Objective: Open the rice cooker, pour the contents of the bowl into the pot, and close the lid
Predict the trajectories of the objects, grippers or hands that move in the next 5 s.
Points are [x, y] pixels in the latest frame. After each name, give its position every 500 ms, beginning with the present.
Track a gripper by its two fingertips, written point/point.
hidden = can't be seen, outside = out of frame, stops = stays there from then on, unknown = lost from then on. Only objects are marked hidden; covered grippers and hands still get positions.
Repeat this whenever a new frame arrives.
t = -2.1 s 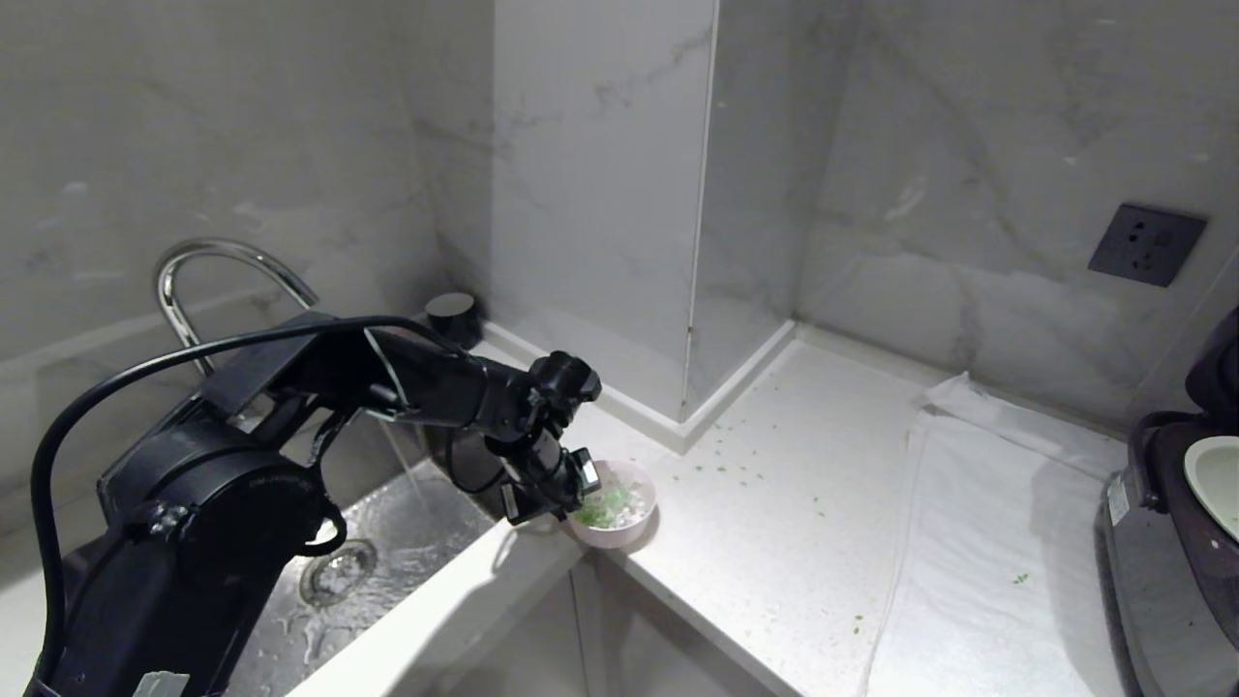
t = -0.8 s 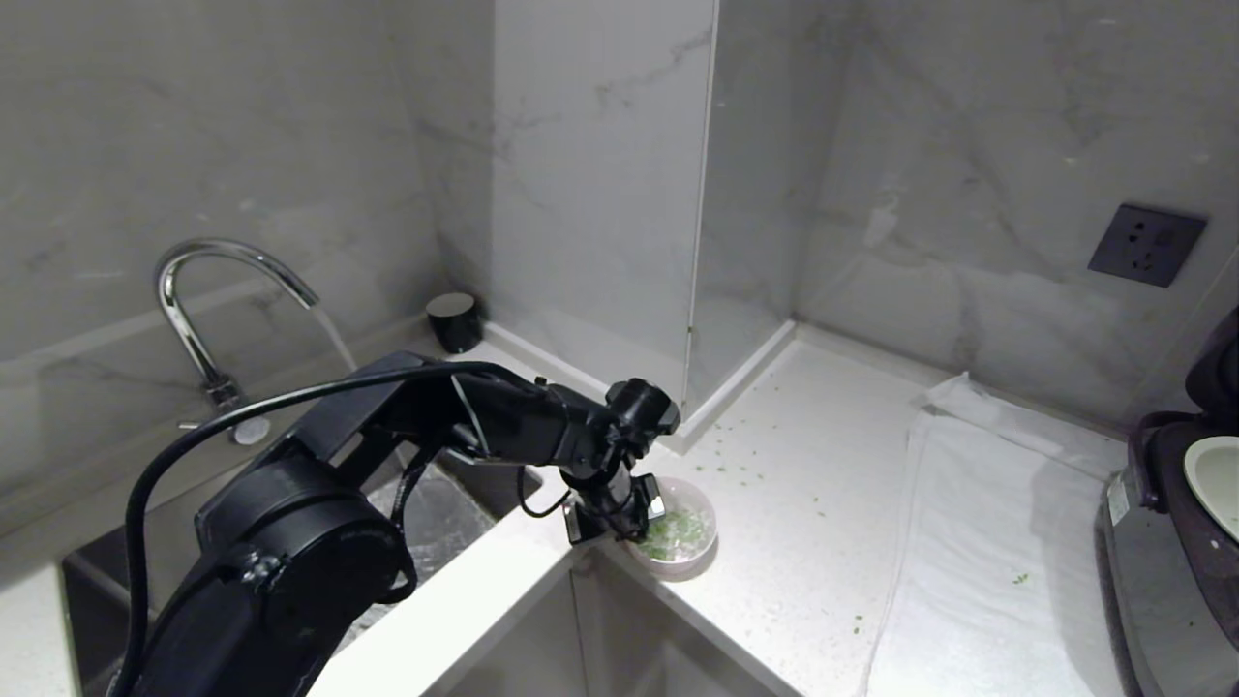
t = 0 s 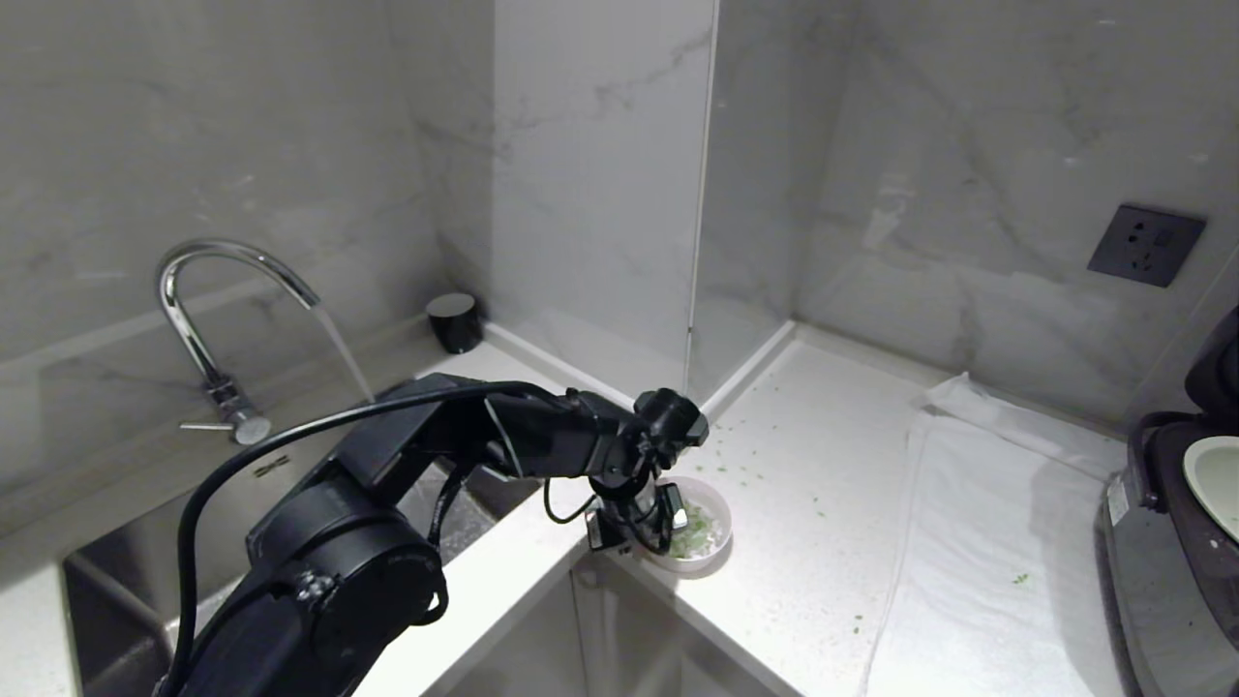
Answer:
robot's left gripper: [627, 545]/[662, 535] [613, 532]/[676, 514] [579, 522]/[657, 499] [490, 494]/[576, 464] [396, 481]/[470, 449] [355, 464]/[359, 462] [289, 465]/[292, 464] [252, 461]/[254, 459] [215, 446]/[218, 444] [213, 438]/[215, 437] [212, 427]/[214, 425]

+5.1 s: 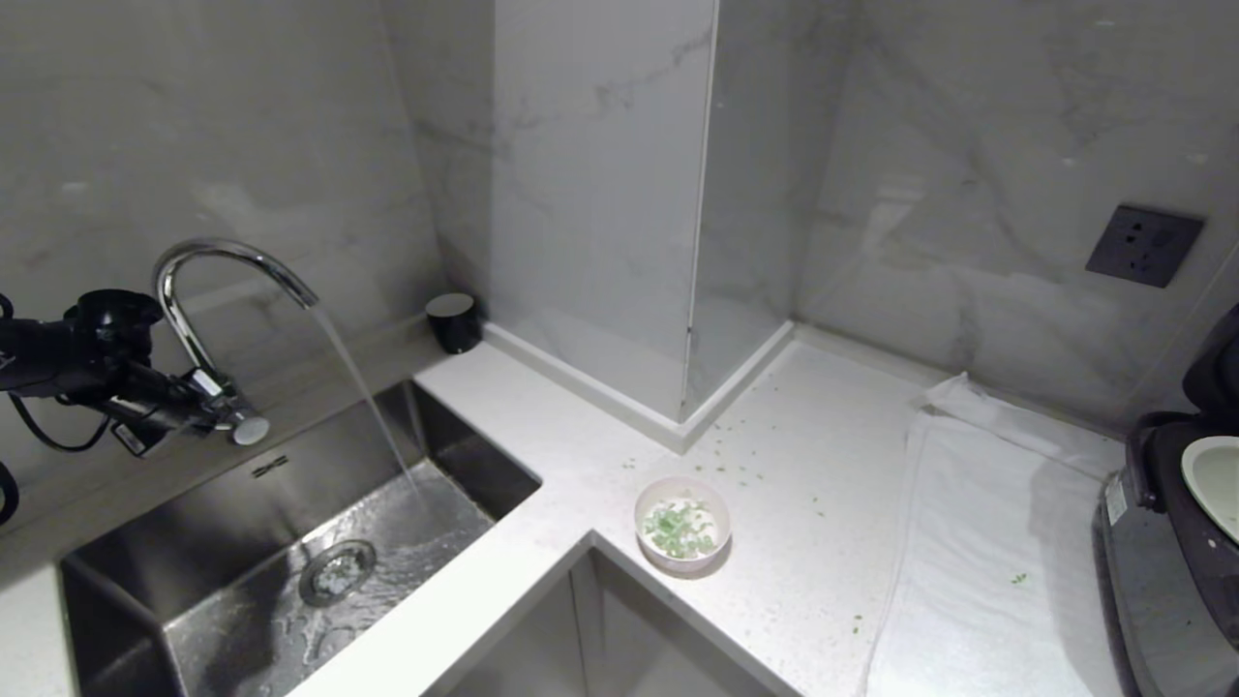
robot's left gripper: [211, 428]/[213, 426] [202, 427]/[204, 426] [200, 426]/[202, 424] [215, 425]/[218, 424] [280, 419]/[282, 417] [332, 424]/[335, 423] [358, 405]/[360, 404] [329, 399]/[332, 398] [290, 441]/[294, 441] [206, 500]/[210, 500] [28, 611]/[33, 611]

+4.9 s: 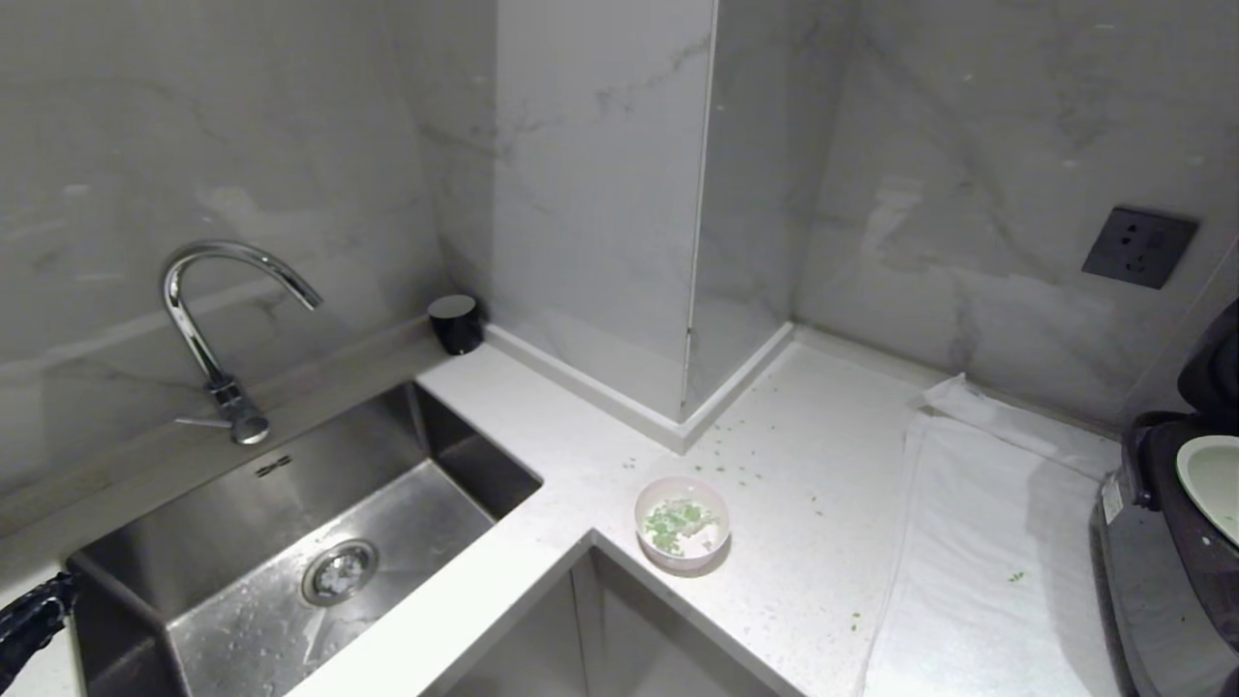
pink bowl of rice and greens: [681, 525] [681, 525] [681, 525] [681, 525] [681, 525] [672, 527] [524, 562] [377, 598] [222, 643] [119, 686] hidden
robot's left gripper: [61, 594]/[66, 594] outside outside outside stops

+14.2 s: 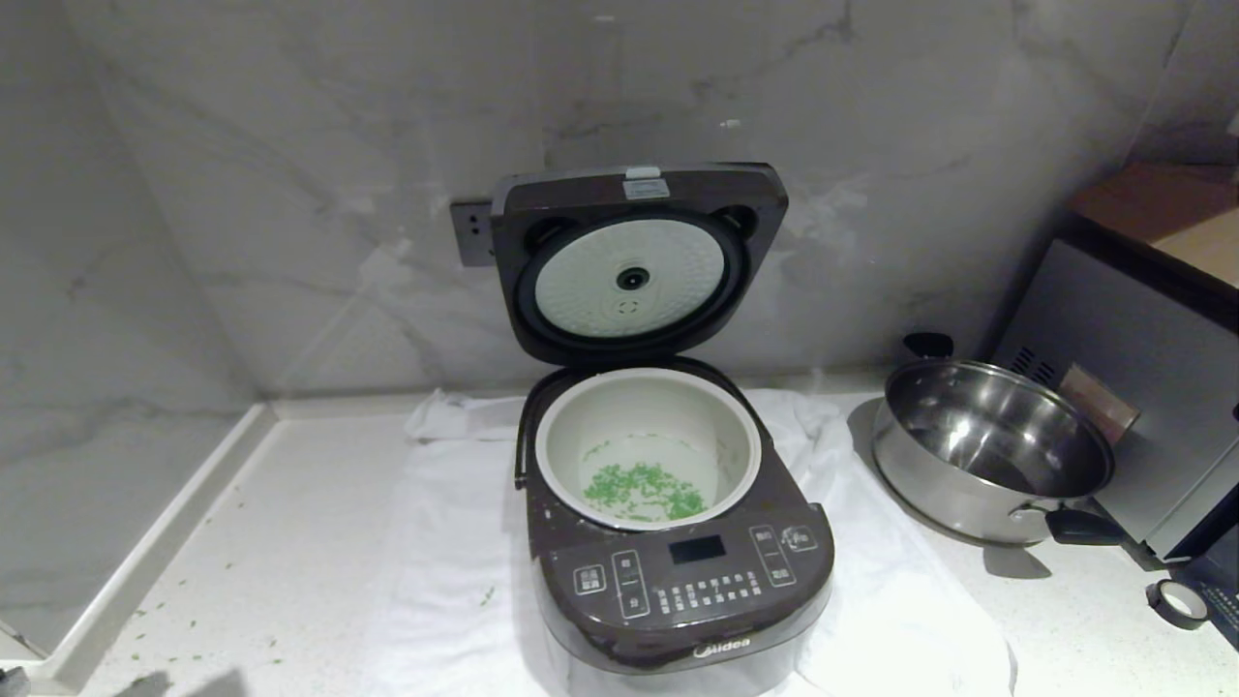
pink bowl of rice and greens: hidden hidden hidden [276, 678] [292, 649] [308, 620] [323, 580] [346, 533] [369, 496] [389, 460] [426, 426]
robot's left gripper: outside outside outside outside outside [251, 661]/[255, 659] [264, 606]/[268, 605] [290, 555]/[294, 553] [314, 518]/[318, 517] [333, 485]/[337, 484] [375, 446]/[378, 445]

